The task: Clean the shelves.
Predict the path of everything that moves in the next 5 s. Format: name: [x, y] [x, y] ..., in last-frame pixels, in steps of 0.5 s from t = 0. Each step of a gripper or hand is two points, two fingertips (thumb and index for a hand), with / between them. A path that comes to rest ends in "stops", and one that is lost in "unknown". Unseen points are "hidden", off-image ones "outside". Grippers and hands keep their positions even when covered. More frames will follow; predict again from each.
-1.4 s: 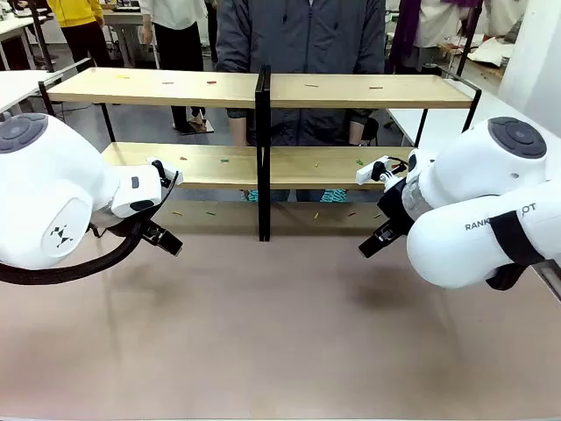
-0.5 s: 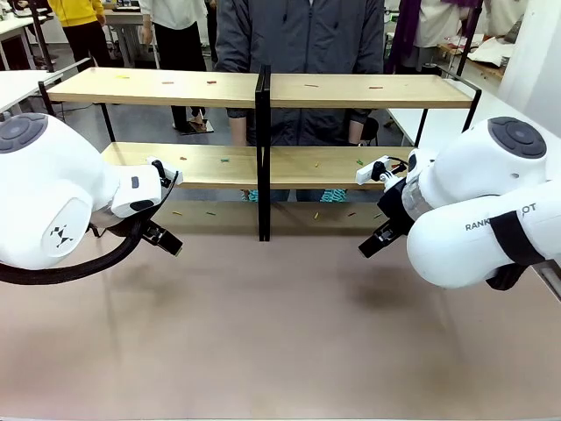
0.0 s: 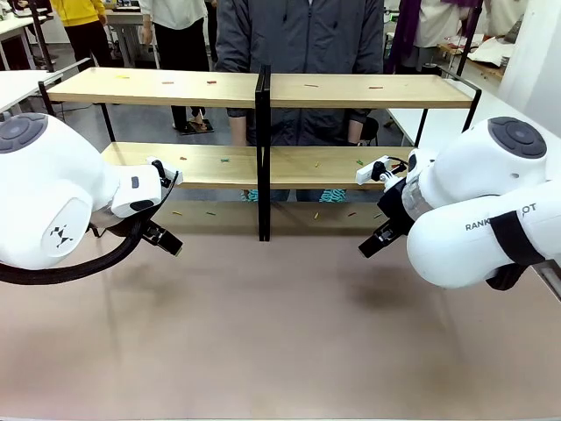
turquoise duster: [333, 189] [332, 189] [331, 189] [331, 188] [328, 181] [313, 139] [299, 51] [308, 9] [331, 2] [352, 8] [357, 23]
hand on the right: [342, 182]/[345, 192] [341, 182]/[343, 191] [340, 181]/[342, 190] [339, 180]/[342, 189] [337, 170]/[338, 180] [325, 120]/[318, 135] [317, 41]/[296, 55] [318, 4]/[300, 13] [326, 4]/[316, 8] [327, 21]/[320, 33] [331, 30]/[321, 38]
robot's left gripper: [178, 252]/[148, 234] [178, 252]/[148, 234] [183, 257]/[153, 239] [180, 238]/[151, 220] [167, 174]/[130, 153] [153, 108]/[101, 89] [134, 106]/[76, 86] [135, 98]/[77, 80] [136, 91]/[79, 74] stops
robot's right gripper: [391, 232]/[362, 252] [391, 232]/[362, 252] [389, 236]/[360, 257] [398, 226]/[368, 237] [445, 158]/[411, 172] [461, 121]/[420, 134] [487, 110]/[444, 124] [485, 114]/[442, 127] [494, 104]/[450, 119] [502, 94]/[453, 100] [499, 94]/[446, 90]

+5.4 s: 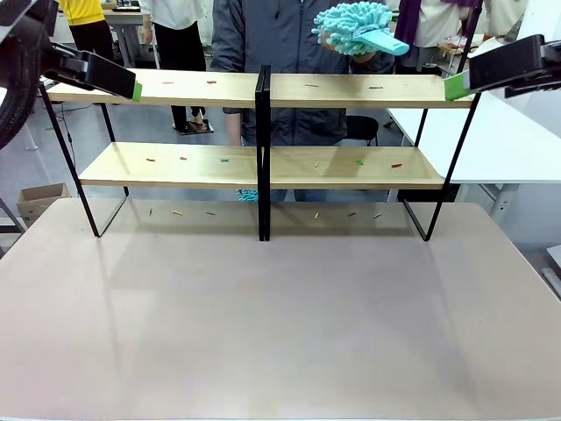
hand on the right: [331, 32]/[322, 40] [332, 31]/[322, 38] [333, 30]/[323, 36] [334, 29]/[325, 35] [335, 29]/[326, 35] [337, 30]/[327, 36] [336, 29]/[326, 35] [334, 32]/[316, 35] [354, 59]/[325, 66] [350, 162]/[345, 171] [333, 189]/[337, 198]
robot's right gripper: [501, 92]/[447, 89] [510, 96]/[466, 81] [526, 70]/[501, 35] [427, 54]/[414, 3] [389, 56]/[376, 8] [378, 42]/[374, 24] [379, 41]/[378, 38] [379, 45]/[378, 38] [444, 1]/outside outside outside

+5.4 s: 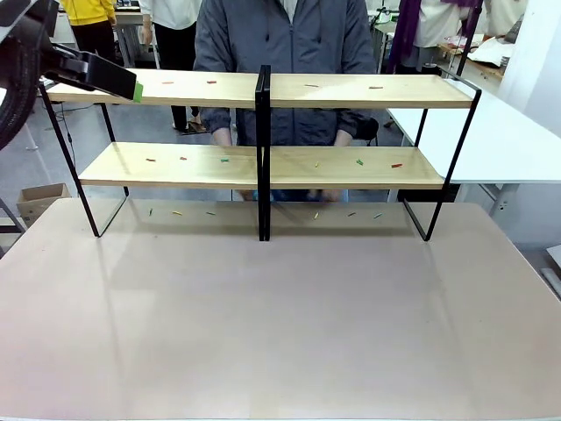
turquoise duster: hidden hidden hidden [503, 239] [456, 248] [409, 257] [405, 255] [378, 258] [347, 261] [337, 245] [355, 238]
turquoise duster: hidden [293, 162] [335, 89] [362, 31] [329, 38] [296, 44] [282, 61] [290, 50] [295, 118] hidden hidden
red paper scrap: [375, 87] [375, 87] [375, 87] [372, 87] [359, 89] [345, 92] hidden [302, 285] stops
hand on the left: [254, 193]/[249, 201] [273, 151]/[270, 160] [301, 89]/[297, 98] [317, 38]/[313, 48] [287, 28]/[282, 40] [257, 18]/[251, 32] [242, 22]/[233, 41] [246, 30]/[235, 45] [255, 101]/[245, 111] [240, 183]/[235, 191] [237, 193]/[233, 201]
hand on the right: [319, 191]/[326, 201] [307, 140]/[302, 154] [339, 157]/[339, 169] [364, 171]/[368, 182] [363, 171]/[366, 182] [362, 171]/[365, 182] [359, 171]/[362, 182] [351, 173]/[354, 183] [342, 182]/[343, 191] [343, 191]/[346, 200] [345, 192]/[350, 201]
robot's right gripper: outside outside outside outside [516, 285]/[512, 284] [438, 282]/[435, 280] [449, 273]/[445, 272] [417, 285]/[413, 285] [383, 284]/[379, 284] [369, 262]/[365, 262] [380, 262]/[376, 261]

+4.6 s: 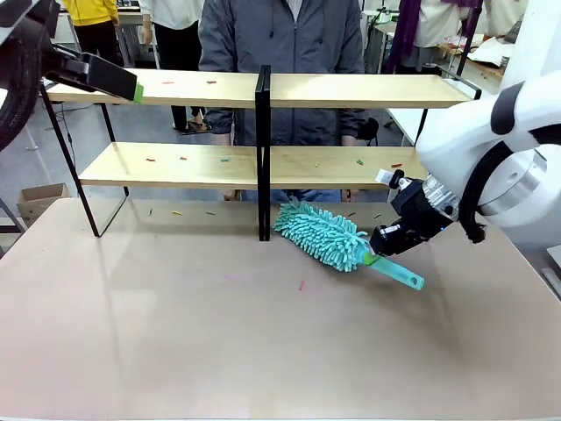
turquoise duster: [337, 242] [359, 237] [394, 227] [416, 221] [385, 232] [412, 256] [511, 251] [541, 81] [548, 47] [556, 12] [543, 45]
turquoise duster: hidden hidden hidden [218, 145] [196, 171] [168, 186] [139, 187] [131, 193] [122, 194] [112, 195] [161, 191]
hand on the left: [237, 193]/[231, 201] [238, 193]/[233, 201] [225, 134]/[218, 147] [214, 94]/[204, 108] [210, 123]/[198, 130] [199, 141]/[186, 146] [183, 144]/[169, 149] [181, 148]/[166, 151] [180, 148]/[165, 151] [178, 149]/[163, 152] [205, 156]/[193, 161]
hand on the right: [344, 192]/[347, 201] [345, 192]/[351, 201] [349, 180]/[353, 190] [352, 171]/[354, 182] [352, 171]/[354, 182] [352, 171]/[354, 182] [352, 171]/[354, 182] [352, 170]/[354, 181] [351, 168]/[352, 178] [350, 165]/[351, 175] [348, 165]/[349, 175]
robot's right gripper: [369, 263]/[365, 262] [384, 260]/[380, 259] [405, 248]/[400, 246] [422, 234]/[417, 233] [399, 246]/[394, 245] [422, 269]/[417, 268] outside outside outside outside outside

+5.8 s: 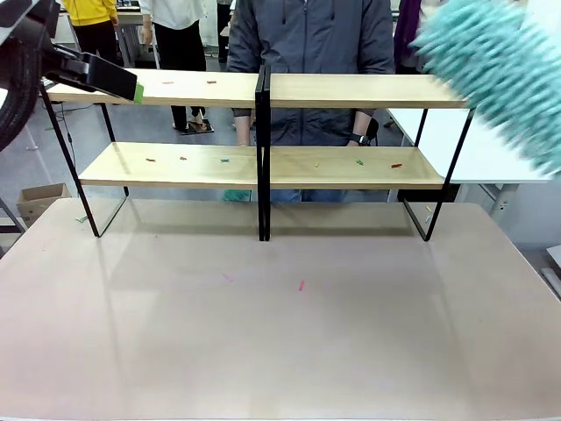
turquoise duster: [522, 96] [430, 209] [350, 250] [265, 244] [245, 222] [206, 179] [207, 170] [174, 188] [146, 206] [190, 185] [228, 168]
hand on the left: [247, 167]/[241, 175] [247, 182]/[242, 191] [244, 192]/[239, 200] [244, 192]/[239, 200] [253, 161]/[248, 169] [273, 86]/[268, 95] outside outside outside outside outside
hand on the right: [345, 165]/[345, 175] [344, 178]/[346, 187] [345, 186]/[347, 195] outside outside outside outside outside outside outside outside
robot's right gripper: outside [476, 247]/[474, 251] [424, 270]/[421, 275] [332, 267]/[328, 272] [280, 234]/[275, 238] [246, 204]/[240, 207] [236, 191]/[230, 194] [207, 206]/[200, 209] [173, 237]/[167, 240] [222, 209]/[216, 212] [256, 194]/[250, 195]

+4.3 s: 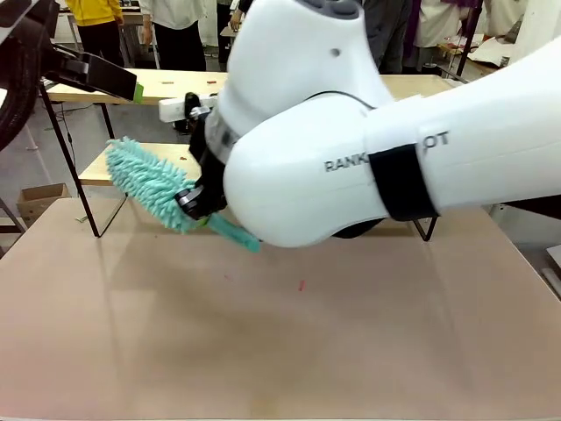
turquoise duster: [170, 193] [219, 172] [241, 162] [240, 167] [220, 163] [166, 182] [103, 206] [159, 230] [220, 249] [304, 247] [387, 245]
turquoise duster: hidden hidden [425, 145] [394, 121] [342, 175] hidden hidden hidden [267, 165] [235, 114] [203, 63]
hand on the left: outside outside outside outside outside outside [245, 192]/[238, 200] [242, 151]/[234, 160] [235, 109]/[225, 119] [215, 67]/[204, 76] [195, 25]/[182, 33]
hand on the right: outside outside outside outside outside outside [344, 193]/[349, 201] [341, 192]/[344, 199] [340, 190]/[343, 197] [348, 183]/[351, 192] [357, 176]/[359, 186]
robot's right gripper: [201, 221]/[195, 223] [246, 199]/[240, 201] [263, 188]/[257, 190] [258, 200]/[252, 202] [238, 196]/[233, 198] [203, 192]/[198, 194] [161, 217]/[157, 219] [204, 211]/[201, 212] [298, 262]/[298, 265] [460, 316]/[462, 320] [491, 288]/[493, 292]

